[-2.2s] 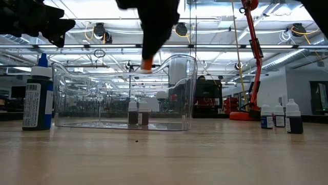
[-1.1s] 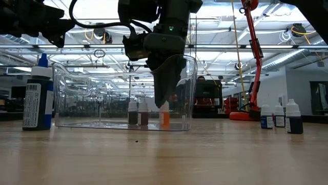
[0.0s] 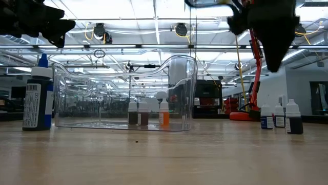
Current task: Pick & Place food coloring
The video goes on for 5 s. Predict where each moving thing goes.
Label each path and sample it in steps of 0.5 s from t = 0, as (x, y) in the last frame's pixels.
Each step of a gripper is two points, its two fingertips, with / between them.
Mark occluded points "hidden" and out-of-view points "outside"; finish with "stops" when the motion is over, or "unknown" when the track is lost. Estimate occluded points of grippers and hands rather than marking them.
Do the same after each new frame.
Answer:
clear plastic bin: (125, 95) (125, 95) (125, 95) (125, 95) (125, 95) (125, 95) (125, 95) (125, 95) (125, 95) (131, 95) (133, 95)
dark red food coloring bottle: (143, 113) (143, 113) (143, 113) (143, 113) (143, 113) (143, 113) (143, 113) (143, 113) (143, 113) (148, 113) (150, 113)
orange food coloring bottle: (164, 113) (164, 113) (164, 113) (164, 113) (164, 113) (164, 113) (164, 113) (164, 113) (164, 113) (169, 113) (171, 113)
navy food coloring bottle: (279, 116) (279, 116) (279, 116) (279, 116) (281, 116) (280, 116) hidden hidden (181, 87) (184, 98) (182, 105)
robot's right gripper: (274, 67)/(277, 66) (279, 95)/(283, 95) (275, 101)/(280, 100) (278, 107)/(282, 105) (280, 113)/(284, 111) (282, 113)/(285, 112) (244, 81)/(245, 81) outside (167, 65)/(168, 66) (188, 100)/(188, 100) (186, 100)/(187, 100)

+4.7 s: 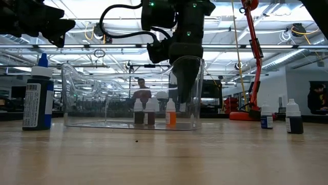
navy food coloring bottle: (183, 102) (181, 108) (179, 113) stops
blue food coloring bottle: (266, 116) (266, 116) (266, 116) (266, 116) (266, 116) (266, 116) (266, 116) (262, 116) (212, 52) (161, 39) (154, 84)
robot's right gripper: (187, 100)/(187, 100) (185, 99)/(187, 100) (194, 63)/(197, 67) (261, 74)/(265, 75) (263, 98)/(267, 100) (263, 109)/(266, 111) (263, 112)/(266, 114) (257, 111)/(258, 111) (209, 48)/(210, 50) (158, 35)/(158, 37) (156, 88)/(157, 88)

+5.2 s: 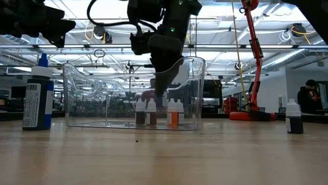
blue food coloring bottle: (159, 98) (165, 111) stops
robot's right gripper: (161, 94)/(161, 94) (166, 103)/(168, 103) (167, 74)/(169, 76) (264, 44)/(267, 50) outside outside outside outside outside outside outside

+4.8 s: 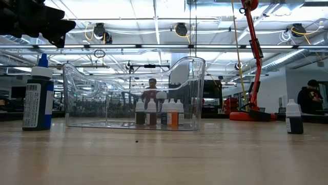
yellow food coloring bottle: hidden (151, 34) (175, 89) (181, 100) (186, 112) (190, 121) stops
robot's right gripper: outside (152, 29)/(153, 31) (178, 84)/(178, 85) (193, 87)/(193, 87) (194, 86)/(195, 87) (190, 85)/(191, 86) (227, 53)/(228, 56) (300, 77)/(294, 76) (301, 97)/(291, 94) (298, 117)/(289, 111) (297, 121)/(289, 116)

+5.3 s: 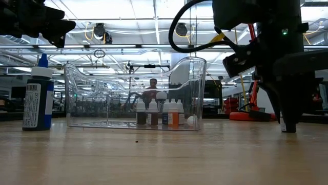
navy food coloring bottle: (179, 113) (179, 113) (179, 113) (179, 113) (180, 113) (180, 113) (183, 113) (187, 112) (183, 118) (182, 121) (183, 121)
dark green food coloring bottle: (288, 117) (242, 96) (196, 74) (150, 53) (158, 75) (166, 98) (172, 112) (171, 112) stops
robot's right gripper: (291, 120)/(285, 116) (276, 112)/(273, 111) (187, 7)/(187, 10) (149, 55)/(150, 56) (164, 94)/(164, 94) (177, 95)/(175, 96) (181, 107)/(177, 107) (180, 111)/(173, 111) (174, 92)/(167, 91) (202, 41)/(205, 48) (320, 43)/(318, 42)

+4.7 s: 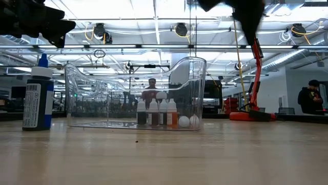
red-orange food coloring bottle: hidden hidden hidden hidden hidden (216, 32) (144, 16) (128, 55) (144, 92) (154, 110) (157, 112)
robot's right gripper: (249, 38)/(252, 42) outside outside outside outside (198, 6)/(198, 9) (138, 3)/(138, 6) (124, 56)/(125, 57) (146, 89)/(147, 90) (156, 105)/(157, 105) (158, 100)/(160, 101)

